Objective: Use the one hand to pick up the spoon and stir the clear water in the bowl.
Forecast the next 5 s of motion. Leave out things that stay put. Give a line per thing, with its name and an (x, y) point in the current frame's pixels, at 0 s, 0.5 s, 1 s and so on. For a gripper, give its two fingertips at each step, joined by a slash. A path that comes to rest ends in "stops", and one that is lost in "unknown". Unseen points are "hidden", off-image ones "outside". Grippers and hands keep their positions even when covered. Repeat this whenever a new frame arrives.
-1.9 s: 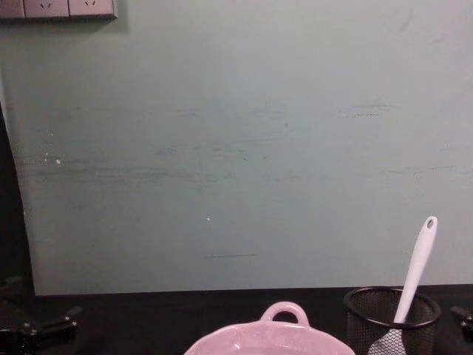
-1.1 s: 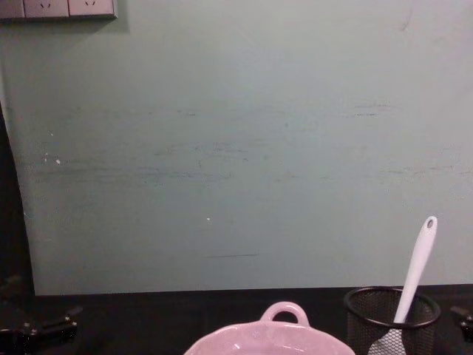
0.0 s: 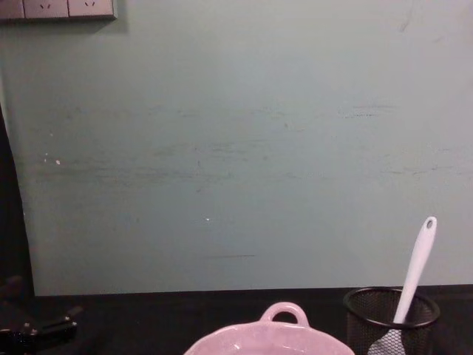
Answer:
white spatula spoon: (404, 305) (404, 305) (404, 305) (404, 305) (404, 305) (402, 303) (399, 302) (395, 275) (389, 232) (395, 189) (395, 188)
robot's right gripper: outside (440, 252)/outside (415, 213)/(447, 255) (402, 214)/(433, 255) (407, 212)/(439, 247) (411, 215)/(438, 242) (421, 222)/(432, 233) (418, 198)/(422, 202) (400, 139)/(405, 141) (396, 88)/(401, 90) (397, 90)/(402, 92)

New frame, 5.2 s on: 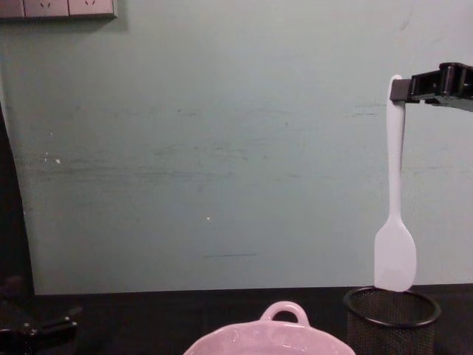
white spatula spoon: (395, 187) (360, 180) (286, 250) (254, 307) (238, 295) (266, 290) (298, 296) (253, 307) (250, 293) (273, 281) (281, 292)
robot's right gripper: (397, 91)/(402, 92) (366, 78)/(371, 80) (282, 149)/(288, 149) (256, 204)/(262, 204) (227, 198)/(232, 198) (275, 191)/(280, 191) (303, 202)/(308, 201) (258, 208)/(264, 208) (231, 201)/(236, 201) (276, 190)/(281, 190) (293, 198)/(298, 198)

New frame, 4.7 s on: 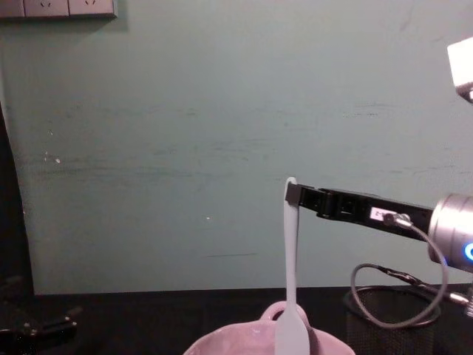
white spatula spoon: (291, 281) (273, 299) (219, 297) (237, 279) (293, 285) (273, 297) (255, 294) (253, 286) (291, 285) (276, 306) (248, 304)
robot's right gripper: (291, 191)/(296, 191) (277, 203)/(282, 203) (221, 201)/(226, 202) (233, 190)/(239, 190) (292, 195)/(297, 196) (274, 201)/(280, 202) (224, 207)/(230, 207) (247, 197)/(252, 198) (291, 193)/(296, 194) (274, 212)/(279, 212) (233, 210)/(239, 211)

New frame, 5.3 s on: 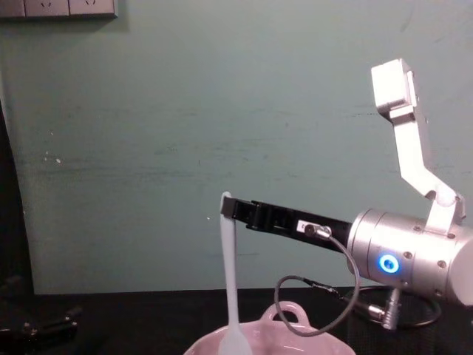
white spatula spoon: (231, 298) (265, 292) (282, 290) (235, 301) (235, 296) (265, 281) (283, 289) (246, 300) (226, 295) (274, 282) (283, 252)
robot's right gripper: (228, 205)/(233, 206) (278, 195)/(283, 195) (286, 199)/(292, 200) (227, 215)/(233, 215) (213, 204)/(218, 204) (262, 194)/(267, 194) (287, 199)/(292, 200) (239, 208)/(245, 209) (209, 201)/(215, 202) (267, 197)/(272, 197) (278, 176)/(284, 177)

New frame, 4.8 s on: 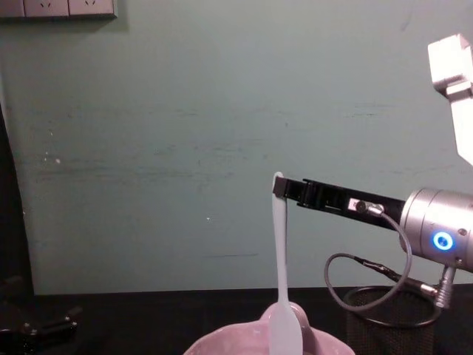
white spatula spoon: (282, 274) (285, 218) (356, 155) (388, 220) (401, 259) (409, 292) (411, 300) (411, 302) stops
robot's right gripper: (280, 185)/(285, 186) (286, 125)/(291, 127) (359, 59)/(364, 60) (399, 123)/(405, 125) (420, 188)/(425, 191) (441, 213)/(445, 218) (439, 214)/(454, 232) (467, 204)/outside outside (465, 283)/outside (438, 304)/outside

